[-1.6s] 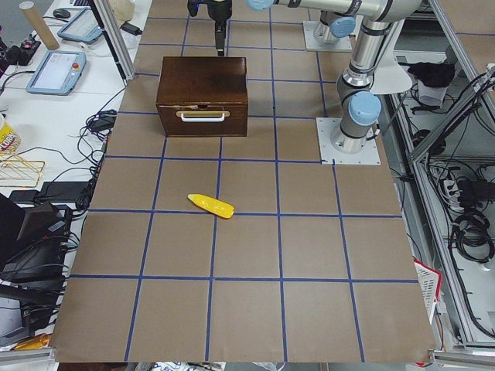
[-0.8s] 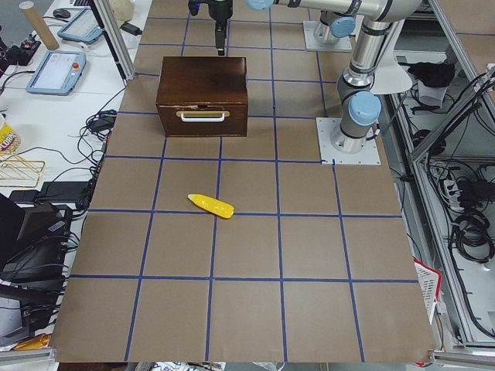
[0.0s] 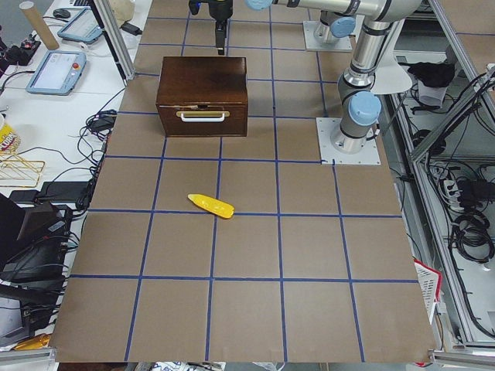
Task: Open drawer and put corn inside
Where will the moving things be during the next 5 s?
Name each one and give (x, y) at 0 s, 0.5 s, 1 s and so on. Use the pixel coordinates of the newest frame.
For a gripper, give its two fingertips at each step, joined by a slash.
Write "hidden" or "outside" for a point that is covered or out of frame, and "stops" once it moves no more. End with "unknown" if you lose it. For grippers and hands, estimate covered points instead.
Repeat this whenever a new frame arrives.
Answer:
robot's left gripper: (221, 55)/(223, 40) (219, 55)/(221, 40) (209, 64)/(212, 47) (200, 98)/(204, 79) (197, 128)/(201, 109) (196, 135)/(201, 115) (197, 134)/(200, 113) (197, 135)/(201, 115) (198, 139)/(200, 118) stops

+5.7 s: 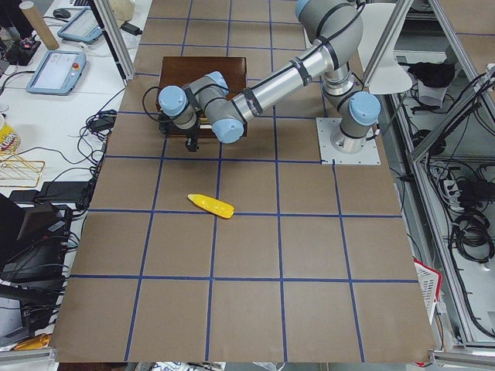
wooden drawer with white handle: (203, 114) (202, 121) (202, 124) (202, 126) stops
robot's left gripper: (197, 148)/(199, 127) (198, 157)/(200, 135) (199, 162)/(200, 141) (199, 166)/(201, 145) (197, 166)/(199, 144) (197, 179)/(203, 158) (201, 199)/(209, 178) (208, 215)/(218, 195) (211, 218)/(221, 199) (212, 215)/(219, 202) (212, 210)/(216, 204)

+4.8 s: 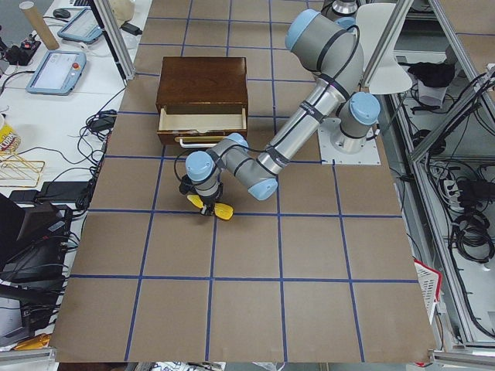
yellow corn cob: (211, 206) (206, 192) (199, 167) (190, 128) (191, 121) (194, 115) (196, 120) (198, 123) (201, 125) stops
robot's left gripper: (213, 213)/(218, 205) (208, 201)/(212, 195) (203, 173)/(205, 167) (194, 134)/(196, 128) (195, 115)/(195, 110) (199, 120)/(200, 115) (201, 125)/(202, 119) (200, 129)/(201, 113) (199, 125)/(200, 107) (200, 100)/(202, 82) (213, 62)/(218, 46)

